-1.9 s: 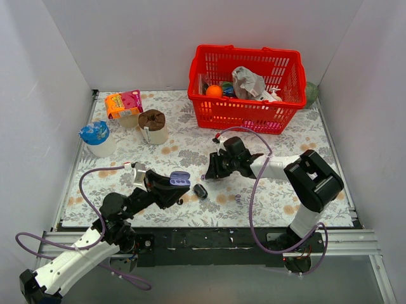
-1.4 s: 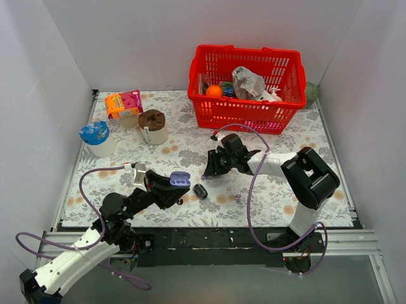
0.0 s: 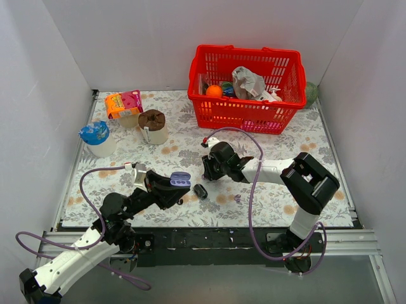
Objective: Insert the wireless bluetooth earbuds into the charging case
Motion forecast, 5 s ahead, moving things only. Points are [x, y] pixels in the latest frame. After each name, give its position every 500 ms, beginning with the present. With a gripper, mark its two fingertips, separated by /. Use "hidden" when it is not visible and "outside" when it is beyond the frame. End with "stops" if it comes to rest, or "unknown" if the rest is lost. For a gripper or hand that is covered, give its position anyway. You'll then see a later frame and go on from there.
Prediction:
purple charging case: [180, 179] [180, 179] [180, 179] [189, 168] [200, 153] [207, 146] [211, 145] [214, 144] stops
purple earbud: [204, 177] [209, 177] [219, 182] [227, 163] [222, 151] [211, 147] stops
robot's left gripper: [187, 182]/[189, 187] [186, 182]/[189, 187] [186, 181]/[188, 186] [193, 172]/[196, 178] [207, 152]/[210, 158] [213, 146]/[216, 152] [217, 148]/[220, 153] [219, 147]/[223, 152] [222, 146]/[225, 151] stops
robot's right gripper: [206, 176]/[210, 174] [208, 174]/[210, 174] [221, 179]/[223, 179] [230, 161]/[232, 160] [226, 147]/[228, 146] [214, 142]/[216, 141] [209, 143]/[211, 142] [211, 141]/[213, 140] [211, 141]/[213, 140] [214, 142]/[216, 141] [213, 144]/[216, 142]

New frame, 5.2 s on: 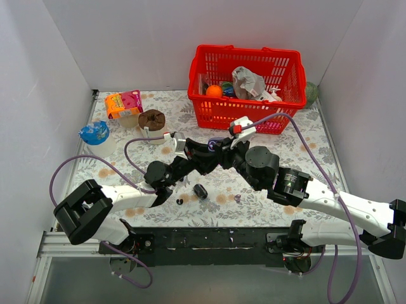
purple charging case: [217, 144] [217, 144] [214, 145] [195, 152] [173, 165] [173, 168] [175, 169] [176, 169] [176, 169] [177, 171] [177, 177]
purple earbud: [211, 146] [212, 147] [209, 149] [191, 157] [168, 170] [169, 173] [170, 174] [171, 174] [172, 174] [172, 175] [172, 181]
robot's left gripper: [223, 147]/[227, 152] [223, 146]/[227, 152] [223, 146]/[227, 152] [198, 153]/[200, 160] [182, 166]/[185, 173] [182, 169]/[184, 176] [183, 170]/[185, 176] [183, 170]/[186, 176] [184, 171]/[186, 177] [185, 172]/[187, 178] [185, 178]/[187, 184]
robot's right gripper: [213, 144]/[217, 142] [214, 145]/[220, 142] [218, 141]/[226, 137] [241, 156]/[248, 154] [236, 198]/[242, 197] [243, 201]/[243, 201] [243, 201]/[243, 201] [238, 200]/[238, 200] [233, 198]/[233, 198] [235, 186]/[240, 184] [249, 191]/[249, 191]

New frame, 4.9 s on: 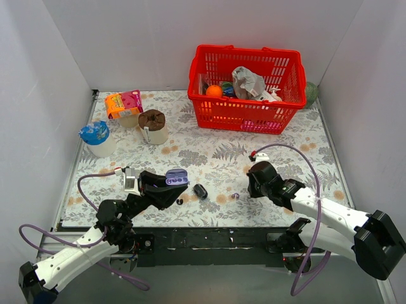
robot's right gripper: [249, 188]/[249, 188] [244, 197]/[244, 197] [236, 198]/[236, 198] [235, 198]/[235, 198] [233, 193]/[242, 191] [230, 192]/[238, 193] [231, 193]/[238, 196] [233, 190]/[238, 194] [232, 190]/[236, 194] stops

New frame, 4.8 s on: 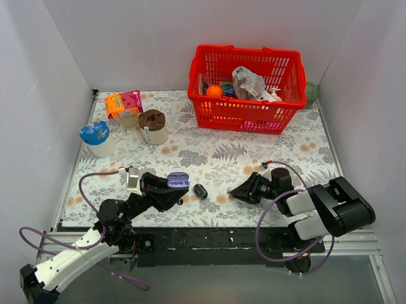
purple earbud: [231, 194] [230, 194] [229, 194] [227, 194] [226, 194] [225, 194] [224, 193] [222, 193] [221, 193] [220, 192] [224, 189]
robot's right gripper: [231, 191]/[234, 195] [232, 189]/[235, 192] [230, 189]/[233, 192] [231, 192]/[234, 194] [226, 196]/[229, 198] [225, 195]/[229, 197] [225, 193]/[228, 196] [223, 194]/[225, 196] stops

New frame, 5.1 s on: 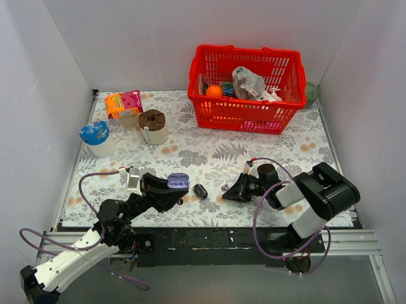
robot's right gripper: [223, 195]/[223, 196] [225, 191]/[229, 193] [228, 186]/[231, 188] [227, 178]/[231, 180] [230, 175]/[236, 177] [231, 179]/[237, 183] [227, 181]/[231, 185] [226, 183]/[229, 187] [227, 185]/[229, 189] [228, 181]/[231, 185] [228, 180]/[230, 184]

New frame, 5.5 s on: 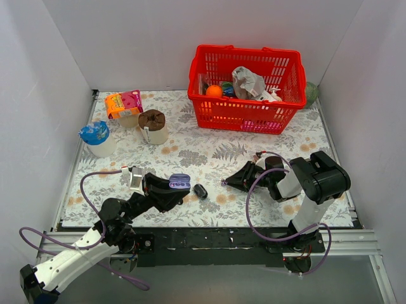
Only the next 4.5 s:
purple earbud: [224, 182] [224, 182] [224, 182] [222, 182] [221, 182] [221, 182] [219, 184] [218, 184] [218, 173] [219, 161]
robot's right gripper: [227, 179]/[229, 183] [227, 181]/[229, 185] [225, 181]/[227, 185] [225, 180]/[227, 183] [225, 179]/[226, 181] [225, 181]/[226, 182] [222, 182]/[223, 183] [220, 183]/[221, 184] [223, 184]/[223, 184] [221, 159]/[221, 159]

